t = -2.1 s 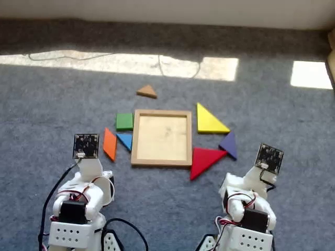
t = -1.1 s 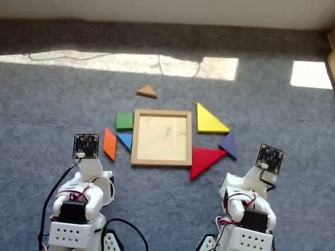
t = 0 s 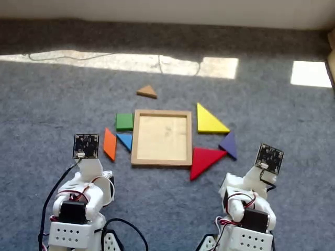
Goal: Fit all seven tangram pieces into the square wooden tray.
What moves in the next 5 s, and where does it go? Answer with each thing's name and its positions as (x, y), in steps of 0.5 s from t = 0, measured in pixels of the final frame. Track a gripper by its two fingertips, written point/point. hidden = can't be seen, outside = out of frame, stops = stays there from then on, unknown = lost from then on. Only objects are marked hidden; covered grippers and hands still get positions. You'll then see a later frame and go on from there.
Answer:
right gripper: (238, 185)/(243, 187) (239, 185)/(244, 187) (241, 156)/(247, 154) (252, 163)/(258, 165) (248, 160)/(254, 161) (236, 152)/(243, 152) (222, 148)/(237, 147) (220, 146)/(239, 146) (221, 147)/(238, 147) (223, 146)/(236, 145) (203, 147)/(215, 144)

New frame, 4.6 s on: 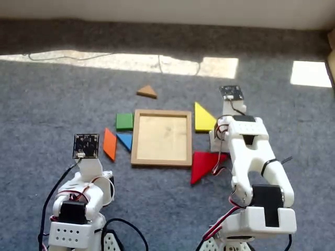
right gripper: (223, 145)/(236, 145) (198, 147)/(210, 144) (172, 150)/(183, 143) (161, 149)/(172, 142) (149, 149)/(160, 141) (148, 149)/(160, 141) (149, 149)/(162, 140) (151, 149)/(165, 140) (155, 151)/(170, 142) (192, 137)/(208, 135) (206, 142)/(222, 149)

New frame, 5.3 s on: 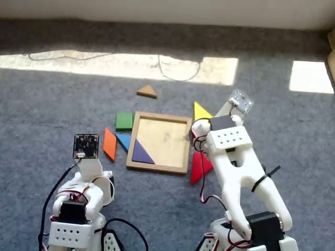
large red triangle: (204, 164) (204, 164) (205, 165) (208, 165) (213, 165) (215, 166) (215, 166) (215, 165) (215, 165) (216, 167) (217, 170)
right gripper: (204, 144)/(221, 156) (199, 150)/(219, 162) (196, 154)/(219, 168) (200, 155)/(224, 169) (206, 151)/(231, 165) (207, 153)/(232, 167) (206, 154)/(231, 168) (206, 154)/(229, 168) (206, 154)/(227, 168) (205, 156)/(225, 168) (205, 159)/(223, 168)

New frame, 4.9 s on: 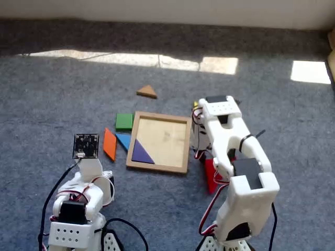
large red triangle: (217, 170) (217, 170) (217, 170) (217, 170) (217, 170) (217, 169) (216, 168) (216, 164) (215, 159) (214, 154) (215, 155)
right gripper: (205, 159)/(222, 169) (209, 158)/(227, 165) (213, 157)/(233, 161) (213, 163)/(234, 165) (207, 165)/(230, 169) (204, 166)/(228, 170) (205, 166)/(227, 168) (206, 161)/(226, 162) (207, 155)/(225, 154) (207, 149)/(225, 149) (203, 148)/(223, 150)

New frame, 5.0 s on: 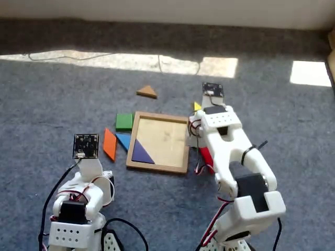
large red triangle: (215, 155) (214, 153) (214, 151) (214, 148) (214, 147) stops
right gripper: (203, 148)/(223, 150) (203, 146)/(222, 148) (202, 144)/(222, 144) (202, 141)/(222, 140) (201, 139)/(222, 139) (200, 139)/(222, 140) (200, 139)/(221, 141) (200, 141)/(222, 142) (200, 142)/(222, 142) (200, 144)/(221, 143) (200, 143)/(219, 141)

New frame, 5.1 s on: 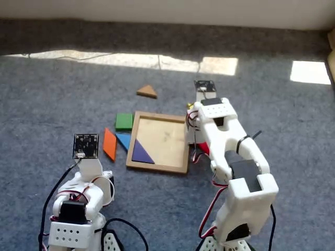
large red triangle: (213, 144) (213, 143) (214, 143) (201, 139) (180, 139) (171, 138) (165, 133) (155, 120) (161, 128) (164, 133) (164, 134)
right gripper: (200, 142)/(218, 141) (202, 141)/(217, 139) (203, 141)/(217, 138) (190, 138)/(204, 133) (169, 142)/(181, 135) (162, 136)/(175, 134) (159, 128)/(171, 133) (155, 117)/(162, 129) (160, 124)/(166, 136) (160, 124)/(169, 139) (158, 132)/(174, 140)

